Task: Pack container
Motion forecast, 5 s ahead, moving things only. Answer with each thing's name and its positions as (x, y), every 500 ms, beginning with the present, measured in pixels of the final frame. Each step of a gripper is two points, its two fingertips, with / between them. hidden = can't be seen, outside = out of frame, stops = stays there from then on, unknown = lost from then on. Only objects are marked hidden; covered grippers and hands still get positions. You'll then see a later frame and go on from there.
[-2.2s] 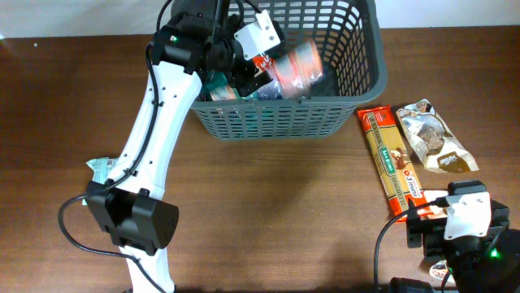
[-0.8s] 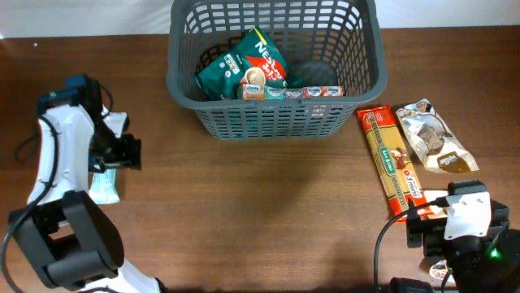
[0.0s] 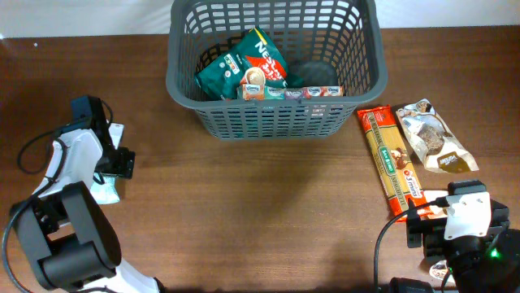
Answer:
small mint-green packet: (102, 181) (102, 181) (108, 179) (114, 172) (113, 157) hidden (281, 16) (298, 46) (315, 77) stops
robot's left gripper: (92, 169)/(126, 173) (87, 179)/(121, 174) (98, 179)/(128, 176) (115, 177)/(125, 177) (112, 135)/(115, 135) outside outside (261, 37)/(274, 52) outside/(262, 31) (38, 17)/(119, 36) outside/(59, 127)

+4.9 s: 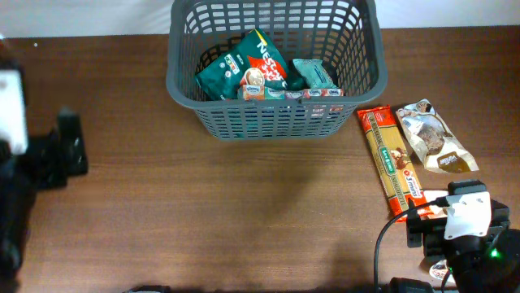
robot's left gripper: outside/(69, 110) outside/(56, 200) (86, 203)/(137, 193) (89, 208)/(136, 192) (87, 210)/(133, 192) (91, 208)/(136, 191) (91, 206)/(135, 189) stops
robot's right gripper: (411, 200)/(469, 192) (417, 174)/(475, 168) (424, 140)/(480, 135) (473, 160)/outside (454, 177)/(494, 203) (449, 154)/(486, 172) (434, 152)/(476, 158) (445, 167)/(491, 170) (445, 173)/(490, 171) (426, 186)/(461, 177) (426, 180)/(461, 171)

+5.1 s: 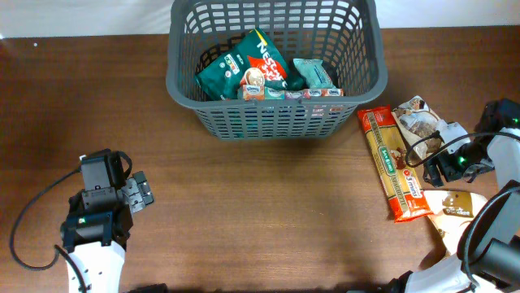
beige snack pouch with clear window: (431, 135) (430, 134) (429, 133) (428, 133) (429, 132) (428, 131) (427, 131) (424, 128) (418, 113) (422, 62) (426, 12)
robot's right gripper: (426, 179)/(461, 169) (423, 176)/(449, 154) (424, 155)/(456, 137) (416, 160)/(446, 146) (413, 160)/(443, 148) (412, 159)/(443, 150) (421, 156)/(432, 153) (427, 149)/(429, 149) (420, 139)/(420, 139) (447, 79)/(447, 79) outside

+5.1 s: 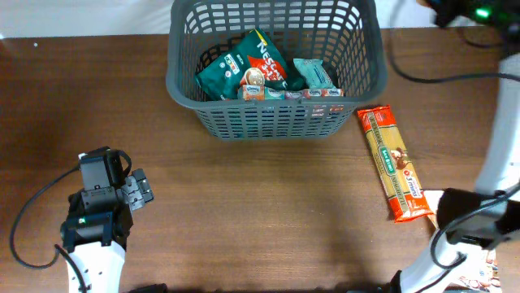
beige snack pouch with clear window: (427, 2) (360, 19) (294, 36) (289, 61) (291, 67) stops
robot's right gripper: outside (302, 11)/(303, 11) (303, 53)/(312, 46) (299, 62)/(329, 41) (408, 62)/(453, 50) (429, 104)/(474, 101) (415, 172)/(457, 175) (418, 209)/(468, 215) (425, 216)/(478, 222) (423, 211)/(474, 218) (435, 235)/(487, 233)

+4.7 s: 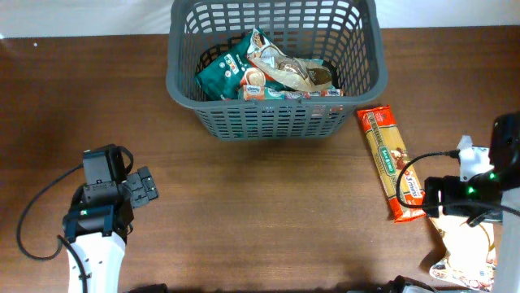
robot's right gripper: (424, 207)/(475, 212) (423, 263)/(471, 258) (446, 282)/(496, 274) outside (451, 275)/(489, 276) (437, 263)/(476, 258) (449, 277)/(489, 267) (449, 284)/(489, 278) (458, 266)/(501, 264) (447, 238)/(487, 237) (439, 226)/(478, 224)

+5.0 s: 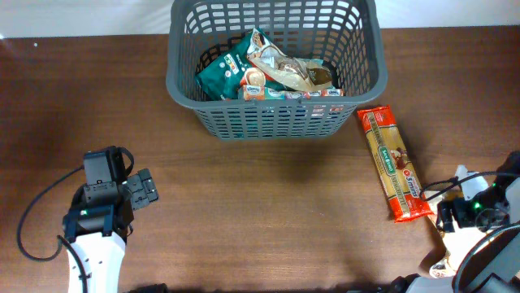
robot's right gripper: (439, 226)/(478, 224) (436, 227)/(474, 225) (436, 226)/(472, 224) (437, 227)/(471, 224) (437, 228)/(473, 224) (442, 219)/(481, 216) (460, 250)/(502, 243) (480, 264)/(485, 263) (473, 262)/(473, 262) (475, 274)/(475, 274) (477, 269)/(477, 269)

